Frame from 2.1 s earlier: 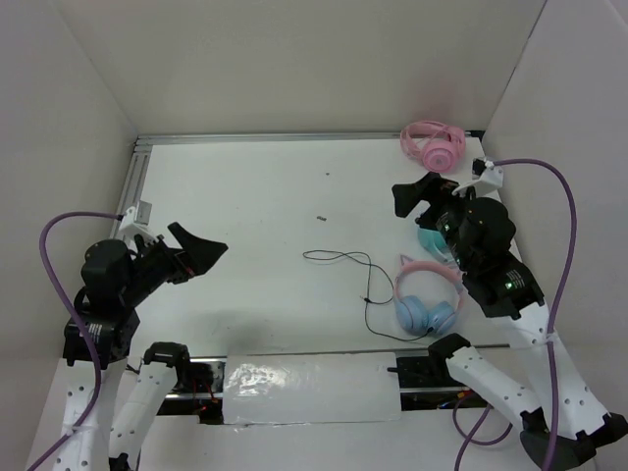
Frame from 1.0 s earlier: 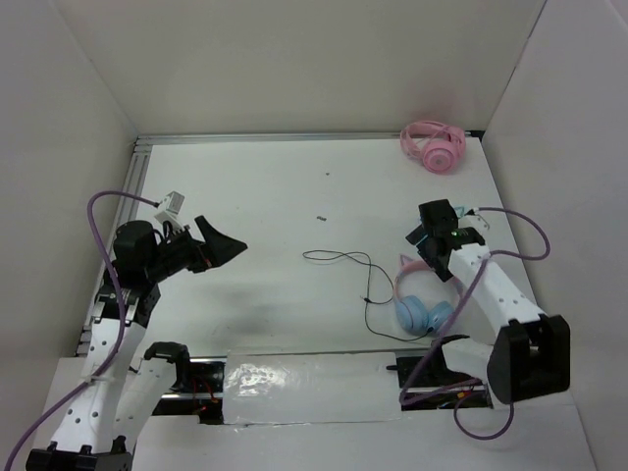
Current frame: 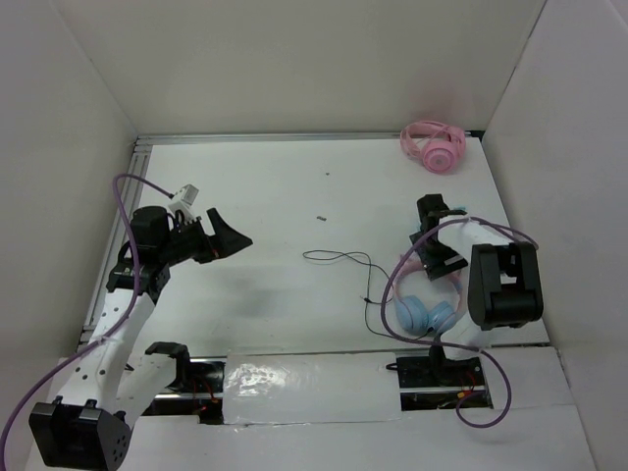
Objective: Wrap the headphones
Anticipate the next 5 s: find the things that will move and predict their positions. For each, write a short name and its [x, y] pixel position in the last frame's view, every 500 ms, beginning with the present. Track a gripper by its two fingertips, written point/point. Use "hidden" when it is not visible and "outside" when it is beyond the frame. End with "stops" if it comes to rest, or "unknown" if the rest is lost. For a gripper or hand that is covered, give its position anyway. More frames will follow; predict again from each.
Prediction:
pink and blue cat-ear headphones: [429, 296] [437, 296] [408, 287] [353, 268] [318, 273] [311, 272] [309, 273] [312, 271] [302, 260] [289, 242] [283, 242]
thin black headphone cable: [367, 287] [370, 289] [369, 293] [354, 274] [334, 268] [318, 273] [318, 272] [317, 270] [311, 269] [302, 268] [300, 267]
robot's left gripper: [230, 245]/[250, 240] [232, 242]/[252, 237] [251, 249]/[267, 252] [266, 249]/[278, 255] [272, 254]/[282, 261] [279, 263]/[286, 270] [285, 264]/[293, 270] [287, 263]/[292, 266] [280, 248]/[287, 252] [266, 234]/[276, 236] [256, 235]/[266, 237]
robot's right gripper: [420, 253]/[432, 278] [422, 266]/[423, 267] [382, 253]/[384, 255] [318, 290]/[320, 288] [307, 323]/[308, 320] [301, 318]/[301, 315] [307, 324]/[306, 321] [310, 321]/[309, 318] [294, 312]/[304, 274] [320, 202]/[355, 201] [310, 218]/[347, 218]

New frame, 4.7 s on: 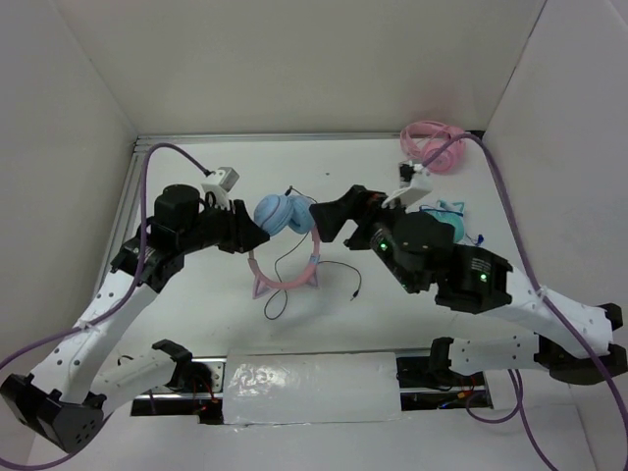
pink and blue cat-ear headphones: [285, 242] [281, 242] [281, 238] [280, 208] [279, 189] [265, 179] [259, 175] [264, 178] [266, 169] [262, 163] [258, 184]
thin black headphone cable: [300, 267] [299, 267] [299, 265] [297, 253] [293, 234] [283, 222] [282, 218] [284, 218] [282, 227] [277, 240] [280, 235]
robot's left gripper: [259, 233]/[269, 235] [254, 235]/[264, 237] [254, 232]/[264, 234] [249, 195]/[259, 198] [248, 181]/[258, 184] [237, 177]/[248, 179] [226, 176]/[236, 177] [231, 180]/[240, 181] [241, 167]/[249, 168] [236, 167]/[246, 162] [233, 190]/[244, 186]
robot's right gripper: [312, 205]/[348, 208] [316, 217]/[352, 217] [308, 222]/[344, 219] [355, 238]/[388, 241] [308, 270]/[336, 256] [261, 251]/[288, 234] [264, 257]/[290, 241] [257, 247]/[281, 233] [267, 266]/[267, 266] [263, 314]/[263, 314] [304, 267]/[304, 267]

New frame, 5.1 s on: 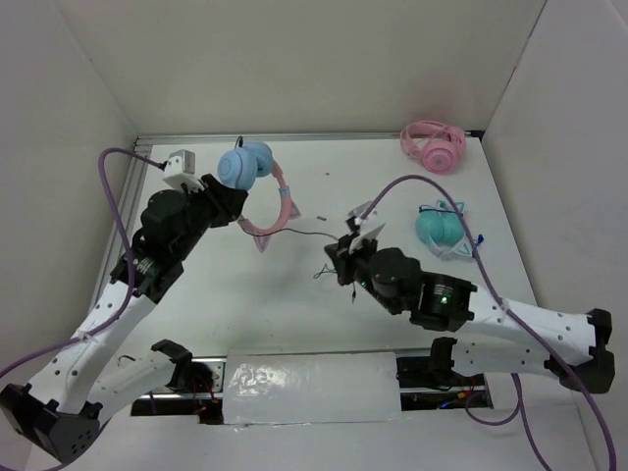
pink and blue cat-ear headphones: [258, 191] [284, 217] [285, 217] [287, 223] [295, 239] [301, 238] [299, 205] [295, 169] [283, 137] [273, 133] [265, 151]
thin black headphone cable: [285, 232] [313, 232] [308, 244] [306, 251] [314, 254] [316, 245] [305, 214] [293, 191] [280, 180] [267, 182] [270, 186]
robot's left gripper: [234, 193]/[245, 190] [260, 215]/[269, 219] [258, 214]/[266, 218] [257, 216]/[265, 222] [265, 234]/[270, 244] [276, 235]/[278, 244] [264, 213]/[265, 219] [257, 171]/[258, 170] [250, 142]/[252, 135] [255, 144]/[264, 137] [250, 160]/[261, 155]
robot's right gripper: [325, 246]/[325, 246] [370, 212]/[370, 212] [351, 243]/[351, 243] [360, 236]/[360, 236] [362, 223]/[362, 223] [334, 222]/[335, 221] [294, 198]/[296, 196] [253, 238]/[255, 235] [226, 281]/[226, 281] [235, 291]/[235, 291] [305, 250]/[305, 250]

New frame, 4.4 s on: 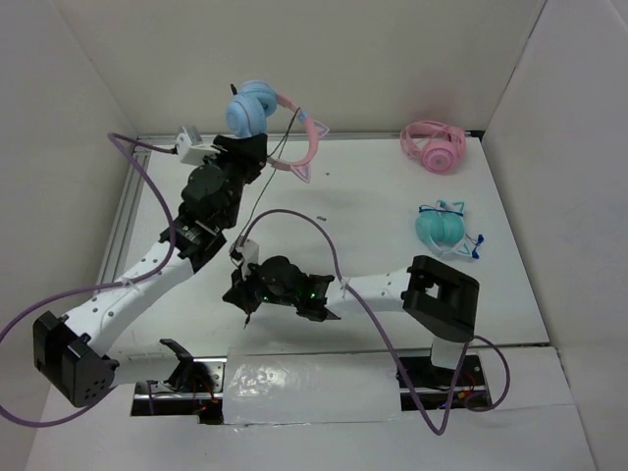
pink and blue cat-ear headphones: [275, 129] [267, 147] [260, 165] [259, 188] [271, 212] [272, 223] [275, 224] [285, 232] [282, 209] [285, 184] [303, 176]
thin black headphone cable: [266, 182] [270, 185] [273, 189] [279, 195] [289, 206] [291, 222] [286, 226] [287, 236] [283, 210] [288, 184] [307, 180]
robot's left gripper: [254, 141]/[262, 133] [245, 154]/[256, 149] [240, 170]/[252, 169] [241, 194]/[252, 197] [244, 212]/[253, 215] [241, 222]/[249, 226] [247, 224]/[252, 228] [252, 230]/[253, 233] [251, 215]/[249, 214] [256, 193]/[255, 189] [274, 184]/[275, 179]
robot's right gripper: [223, 297]/[223, 297] [291, 258]/[291, 258] [334, 211]/[334, 211] [377, 176]/[377, 176] [374, 159]/[374, 159] [378, 189]/[378, 189] [364, 197]/[364, 197] [324, 205]/[324, 205] [261, 215]/[261, 215] [255, 229]/[255, 229] [264, 234]/[264, 234]

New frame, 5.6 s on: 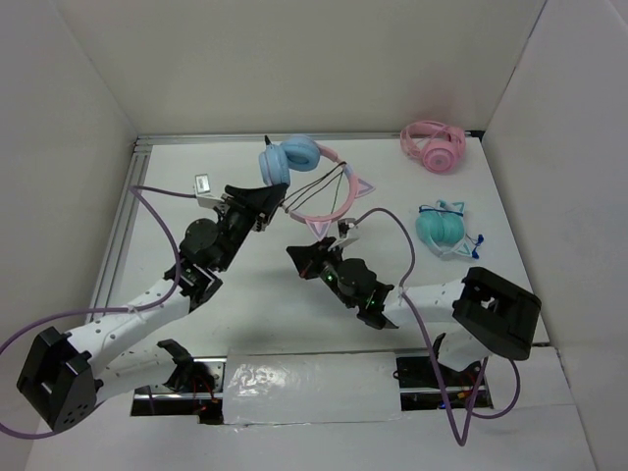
pink and blue cat-ear headphones: [311, 183] [312, 180] [313, 177] [303, 179] [293, 203] [283, 219] [288, 229] [287, 231] [287, 232] [286, 229] [286, 226]
thin black headphone cable: [315, 187] [317, 184] [319, 181] [309, 186] [297, 211] [286, 226] [290, 237] [287, 238] [287, 240] [286, 235] [286, 234]
robot's left gripper: [282, 189]/[284, 182] [290, 185]/[291, 182] [286, 183]/[286, 181] [275, 189]/[276, 187] [261, 209]/[262, 205] [253, 221]/[252, 217] [260, 228]/[259, 224] stops
robot's right gripper: [289, 247]/[289, 247] [297, 247]/[300, 246] [321, 250]/[352, 248] [371, 252]/[403, 246] [383, 209]/[422, 203] [345, 191]/[375, 187] [321, 213]/[343, 206] [315, 224]/[335, 221] [307, 236]/[324, 233] [314, 228]/[336, 227] [307, 239]/[326, 239]

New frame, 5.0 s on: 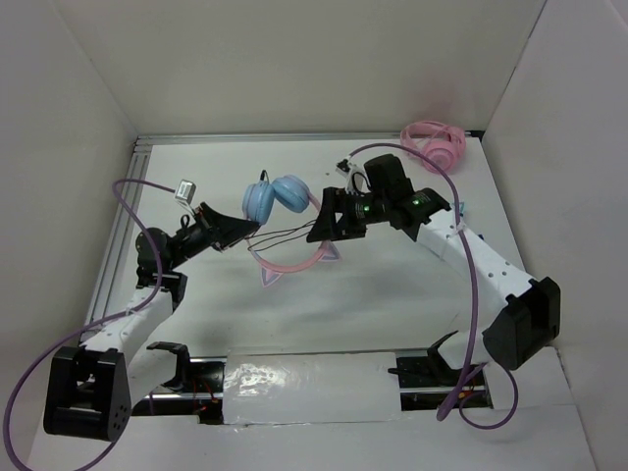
pink and blue cat-ear headphones: [286, 226] [283, 221] [284, 203] [289, 193] [286, 192] [281, 189] [293, 184] [336, 198] [352, 197] [355, 199] [349, 199]
thin black headphone cable: [286, 235] [285, 226] [289, 210] [295, 198] [292, 198] [288, 195] [298, 189] [335, 206] [353, 203] [357, 204] [350, 205]
robot's left gripper: [258, 224]/[258, 222] [255, 225]/[254, 221] [256, 210]/[253, 205] [260, 201]/[257, 195] [258, 202]/[255, 196] [254, 203]/[251, 198] [265, 194]/[264, 187] [308, 199]/[311, 192] [331, 199]/[335, 191] [336, 205]/[339, 197] [333, 204]/[337, 197]
robot's right gripper: [307, 239]/[326, 239] [323, 244]/[346, 234] [347, 258]/[375, 245] [336, 242]/[364, 220] [317, 228]/[343, 204] [305, 214]/[323, 198] [306, 231]/[308, 229] [313, 251]/[315, 250] [337, 249]/[339, 249] [346, 247]/[347, 248] [349, 247]/[351, 247]

